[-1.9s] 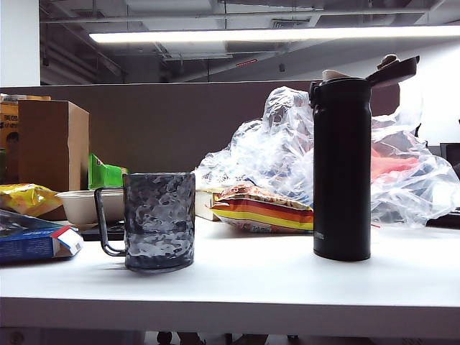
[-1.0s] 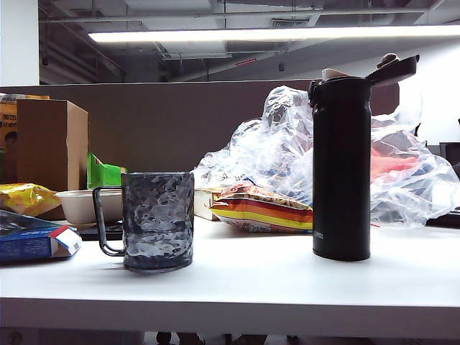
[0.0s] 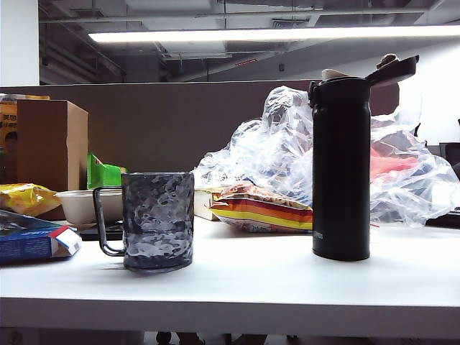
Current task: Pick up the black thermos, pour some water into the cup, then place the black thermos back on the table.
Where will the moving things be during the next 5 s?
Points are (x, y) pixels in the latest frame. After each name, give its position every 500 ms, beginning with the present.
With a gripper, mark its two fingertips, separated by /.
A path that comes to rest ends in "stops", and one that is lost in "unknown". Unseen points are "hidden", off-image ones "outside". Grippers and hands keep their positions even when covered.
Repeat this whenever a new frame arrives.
black thermos: (343, 165) (343, 165) (343, 165) (343, 165) (341, 164) (312, 158) (262, 102) (245, 125) (241, 125) (237, 113) (234, 113)
robot's left gripper: outside (115, 29)/outside (118, 25)/outside (117, 39)/(160, 3) (115, 51)/(158, 17) (115, 51)/(158, 17) (96, 98)/(137, 73) (91, 143)/(135, 131) stops
robot's right gripper: outside (350, 53)/(415, 67) (321, 142)/(386, 148) (314, 175)/(379, 178) (309, 164)/(373, 168) (304, 168)/(348, 167) (248, 109)/(273, 83) (246, 162)/(253, 122) (242, 152)/(246, 111) (242, 138)/(242, 94) (239, 139)/(231, 93)

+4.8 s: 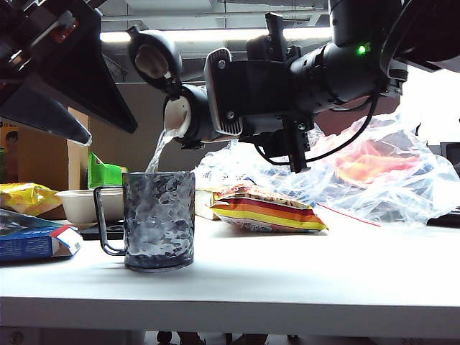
black thermos: (233, 113) (236, 112) (236, 101) (236, 102) (236, 102) (240, 100) (249, 119) (300, 145) (346, 159) (347, 165) (347, 165)
robot's right gripper: (239, 139)/(231, 94) (240, 138)/(232, 93) (240, 127)/(233, 83) (242, 128)/(234, 85) (242, 128)/(234, 85) (235, 126)/(241, 85) (223, 120)/(253, 108) (272, 138)/(312, 137) (334, 165)/(380, 164) (327, 168)/(373, 170) (341, 152)/(407, 156)

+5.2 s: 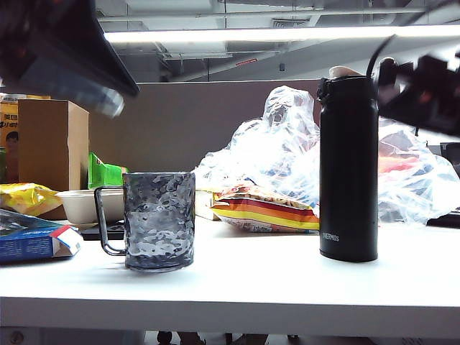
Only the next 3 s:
robot's left gripper: (120, 105)/(137, 92) outside outside (34, 132)/(36, 129) (27, 152)/(29, 149) outside outside
robot's right gripper: (380, 112)/(382, 112) (418, 15)/(420, 16) outside (458, 147)/outside (458, 149)/outside outside outside

